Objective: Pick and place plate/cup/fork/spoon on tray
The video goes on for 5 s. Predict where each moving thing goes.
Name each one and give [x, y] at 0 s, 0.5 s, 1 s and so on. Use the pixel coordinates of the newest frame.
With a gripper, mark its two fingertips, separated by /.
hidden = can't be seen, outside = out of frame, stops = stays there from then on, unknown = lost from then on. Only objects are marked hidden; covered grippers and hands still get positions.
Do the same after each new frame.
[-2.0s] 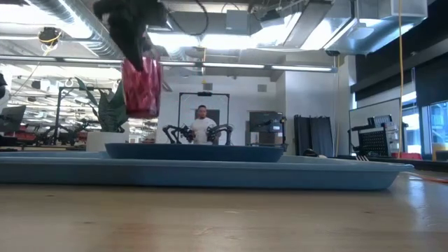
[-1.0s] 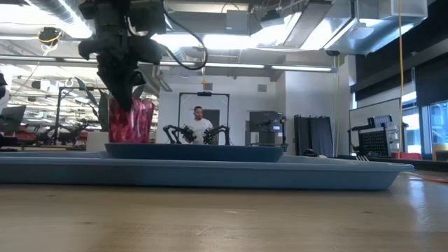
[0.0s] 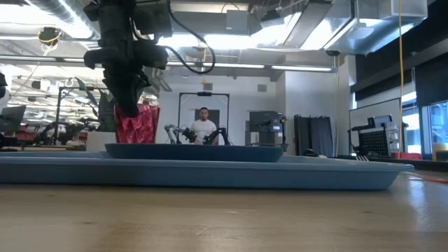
robot's left gripper: [129, 117]/[129, 117] [129, 118]/[127, 117] [136, 105]/[134, 104] [136, 96]/[135, 96] [146, 68]/[146, 67] [156, 53]/[156, 52] [160, 51]/[160, 50] [161, 50]/[161, 48] [165, 45]/[165, 43] stops
robot's right gripper: outside outside outside outside [299, 13]/[300, 17] [333, 72]/[335, 74] [346, 120]/[345, 122] [354, 146]/[354, 148] [357, 152]/[355, 153] [361, 154]/[359, 155] [339, 120]/[339, 120]

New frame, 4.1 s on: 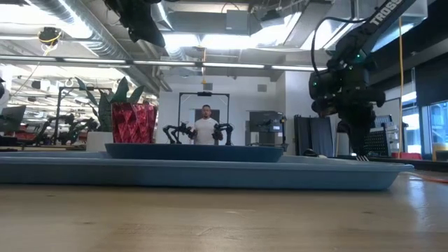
robot's right gripper: [357, 151]/[355, 153] [359, 153]/[358, 155] [341, 107]/[341, 107] [359, 79]/[359, 80] [373, 99]/[374, 99] [370, 109]/[371, 109] [370, 108]/[377, 109] [376, 143]/[384, 144] [389, 153]/[396, 154] [380, 162]/[387, 164] [384, 155]/[392, 156]

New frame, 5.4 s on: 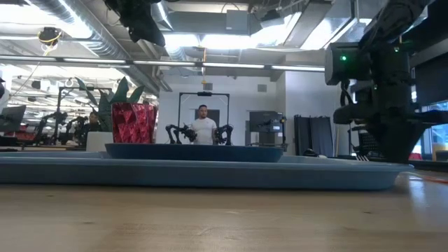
orange-handled fork: [404, 173] [399, 173] [397, 173] [397, 173] [396, 172] [395, 172] [364, 140] [332, 109] [320, 129] [308, 149] hidden
robot's right gripper: [391, 166]/[399, 167] [382, 169]/[390, 170] [365, 160]/[373, 162] [367, 164]/[375, 166] [370, 176]/[377, 177] [374, 177]/[375, 177] [350, 144]/[350, 144] [313, 115]/[313, 115] [290, 141]/[290, 141] [285, 154]/[285, 154] [282, 162]/[282, 162]

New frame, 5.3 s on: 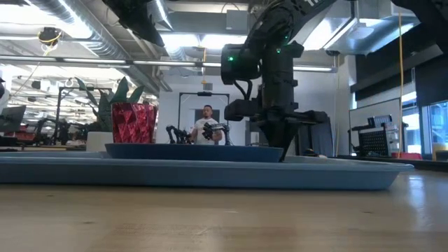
dark blue plate: [195, 153] [194, 153] [193, 153] [193, 153] [193, 153] [193, 153] [193, 153] [193, 153] [190, 153] [184, 153] [181, 153]
robot's right gripper: [279, 165]/[279, 165] [274, 168]/[281, 168] [272, 161]/[279, 161] [307, 147]/[310, 147] [312, 161]/[312, 161] [306, 169]/[306, 169] [319, 165]/[319, 165] [315, 171]/[315, 171] [318, 179]/[319, 179] [316, 178]/[316, 178] [314, 176]/[314, 176]

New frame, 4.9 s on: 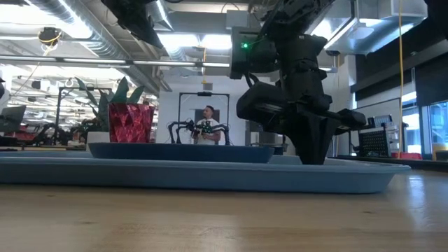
robot's right gripper: [313, 176]/[313, 176] [321, 168]/[322, 168] [323, 164]/[323, 164] [324, 171]/[324, 171] [321, 175]/[321, 175] [319, 175]/[319, 175] [324, 161]/[324, 161] [315, 108]/[315, 108] [314, 109]/[314, 109] [319, 134]/[323, 134] [324, 148]/[331, 148]

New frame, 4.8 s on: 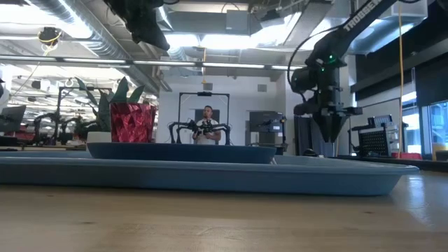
orange-handled spoon: [337, 160] [337, 160] [337, 160] [337, 160] [336, 159] [335, 157] [333, 134] [325, 122] [320, 132] [316, 146] [313, 157]
robot's left gripper: [169, 48]/[169, 47] [170, 47]/[170, 46] [170, 47]/[170, 46] [170, 47]/[170, 46] [170, 47]/[170, 46] [170, 47]/[170, 46] [170, 47]/[170, 46] [167, 41]/[166, 39] [164, 42]/[162, 41] stops
robot's right gripper: [325, 141]/[331, 142] [324, 158]/[330, 158] [327, 159]/[333, 159] [326, 166]/[332, 166] [328, 166]/[329, 166] [327, 161]/[327, 161] [325, 138]/[325, 138] [317, 126]/[317, 126] [304, 132]/[304, 132] [302, 148]/[302, 148] [303, 158]/[303, 158]

